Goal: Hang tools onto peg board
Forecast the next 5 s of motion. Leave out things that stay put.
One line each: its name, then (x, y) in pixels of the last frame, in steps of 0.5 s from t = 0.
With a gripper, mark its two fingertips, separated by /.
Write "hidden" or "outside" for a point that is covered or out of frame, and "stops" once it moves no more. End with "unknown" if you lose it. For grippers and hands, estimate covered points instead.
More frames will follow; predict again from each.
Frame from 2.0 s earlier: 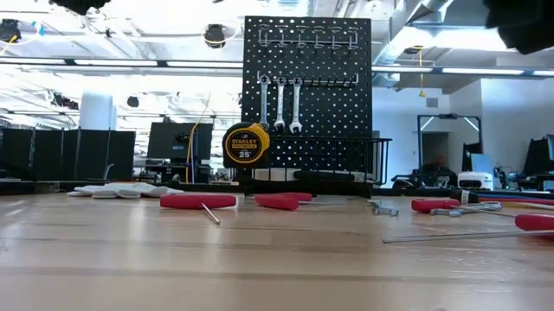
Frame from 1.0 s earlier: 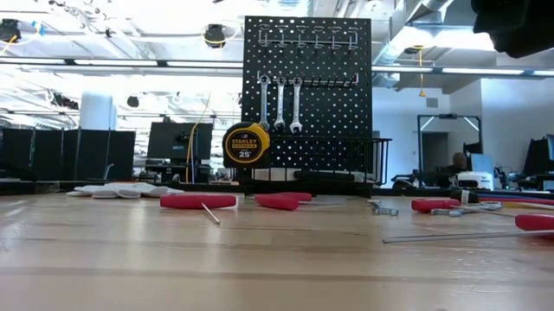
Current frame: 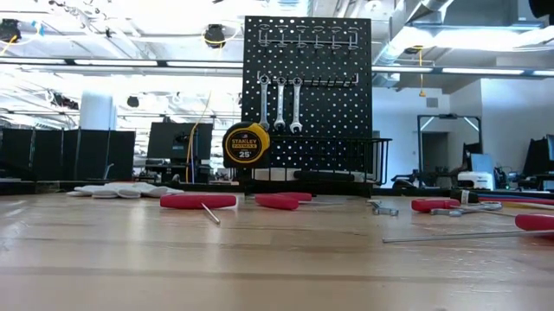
large silver combination wrench: hidden hidden hidden hidden (339, 39) (230, 224) (230, 225) (230, 224) (226, 222) (218, 223) (216, 223)
red T-handle hex key: (201, 204) (201, 204) (201, 204) (201, 204) (201, 204) (201, 204) (201, 204) (213, 204) (219, 204) stops
robot's left gripper: outside outside outside outside outside outside (220, 95)/(223, 88) (240, 227)/(261, 233) (226, 237)/(232, 242) (224, 242)/(226, 245) (230, 236)/(232, 238)
robot's right gripper: outside outside outside outside outside outside (331, 90)/(321, 102) (337, 103)/(319, 113) (308, 219)/(298, 207) (302, 199)/(289, 196) (315, 266)/(308, 260)

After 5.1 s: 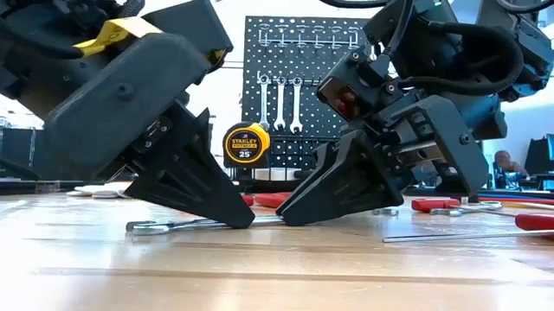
large silver combination wrench: (216, 223) (240, 223) (264, 223) (274, 222) (273, 222) (271, 222) (270, 221) (269, 220) (261, 221) (255, 225) (254, 227)
robot's left gripper: (231, 230)/(234, 233) (226, 213)/(241, 225) (227, 219)/(237, 228) (228, 226)/(228, 227) (226, 225)/(227, 225) (226, 225)/(227, 225) (234, 213)/(236, 214) (231, 210)/(243, 218) (263, 176)/(278, 182) (240, 200)/(248, 214) (220, 210)/(227, 224)
robot's right gripper: (316, 266)/(309, 260) (337, 227)/(331, 223) (336, 162)/(334, 162) (323, 107)/(322, 107) (343, 173)/(331, 174) (369, 220)/(351, 211) (362, 221)/(354, 217) (351, 258)/(337, 243) (354, 254)/(346, 247) (348, 249)/(342, 243) (337, 238)/(332, 233)

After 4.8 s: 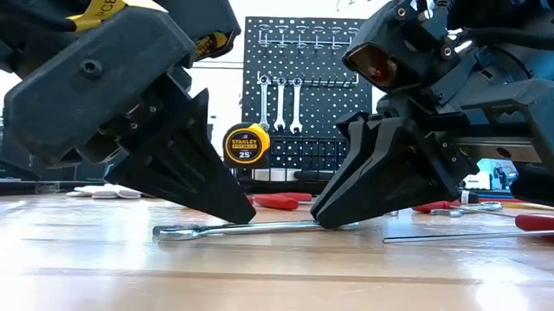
large silver combination wrench: (255, 228) (251, 226) (250, 225) (247, 225) (245, 215) (302, 239) (325, 248) (313, 239) (292, 232) (263, 228) (227, 216)
robot's left gripper: (222, 222)/(228, 237) (222, 164)/(230, 173) (224, 169)/(232, 177) (221, 172)/(228, 180) (225, 169)/(232, 177) (232, 198)/(241, 209) (260, 186)/(271, 196) (260, 186)/(271, 197) (265, 183)/(277, 191) (281, 211)/(289, 215) (234, 222)/(249, 228)
robot's right gripper: (347, 248)/(341, 242) (316, 213)/(316, 212) (313, 144)/(312, 144) (338, 228)/(322, 211) (351, 250)/(345, 244) (341, 227)/(339, 226) (292, 173)/(292, 173) (292, 186)/(292, 186) (295, 254)/(295, 254) (293, 255)/(293, 255) (279, 234)/(279, 234)

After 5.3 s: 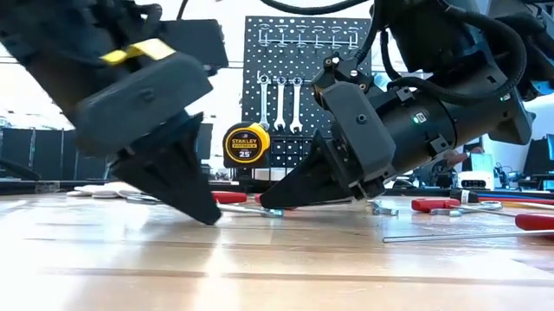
large silver combination wrench: (203, 206) (203, 206) (202, 206) (200, 207) (188, 206) (175, 204) (162, 202) (170, 94) hidden hidden hidden
robot's left gripper: (176, 225)/(184, 238) (181, 148)/(189, 157) (204, 207)/(206, 219) (173, 226)/(169, 237) (138, 239)/(133, 247) (139, 239)/(138, 241) (129, 223)/(128, 226) (190, 132)/(190, 131) outside outside outside
robot's right gripper: (286, 236)/(287, 236) (287, 236)/(287, 236) (287, 237)/(287, 237) (287, 238)/(287, 238) (287, 239)/(287, 239) (287, 237)/(287, 237) (325, 208)/(325, 204) (376, 143)/(378, 139) (345, 79)/(342, 83) outside outside

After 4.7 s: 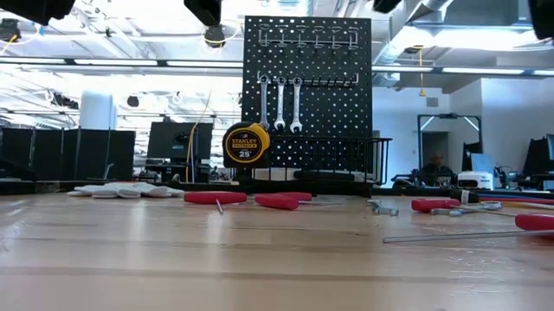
large silver combination wrench: hidden hidden hidden (270, 7) (275, 5) (291, 2) (324, 16) (329, 64) (310, 90) stops
robot's left gripper: outside outside outside (272, 9)/outside outside outside (322, 26)/(322, 25) (330, 86)/(331, 86) (317, 95)/(317, 95) (315, 99)/(315, 98) (312, 101)/(313, 100)

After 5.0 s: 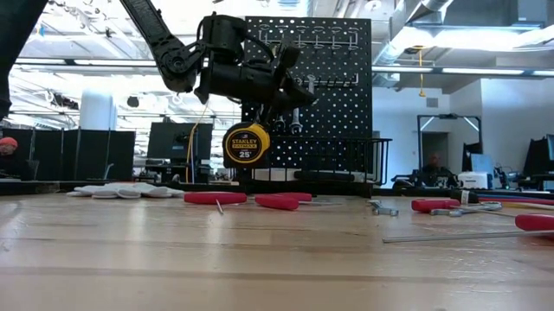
large silver combination wrench: (312, 94) (312, 95) (313, 98) (311, 102) stops
silver combination wrench: (382, 207) (382, 207) (382, 207) (382, 207) (382, 207) (382, 207) (382, 207) (382, 207) (380, 208) (357, 208) (341, 209)
red T-handle hex key: (286, 202) (286, 202) (286, 202) (286, 202) (286, 202) (286, 202) (286, 202) (286, 202) (286, 202) (282, 202) (273, 202)
robot's left gripper: (312, 101)/(313, 100) (315, 98)/(316, 96) (312, 111)/(318, 100) (308, 129)/(317, 119) (278, 66)/(290, 58) (268, 20)/(278, 12) (238, 33)/(248, 25) (231, 50)/(242, 43) stops
robot's right gripper: outside outside outside outside outside outside (412, 16)/(399, 36) (379, 181)/(390, 183) (367, 220)/(368, 213) (362, 220)/(362, 218) (328, 200)/(328, 200)

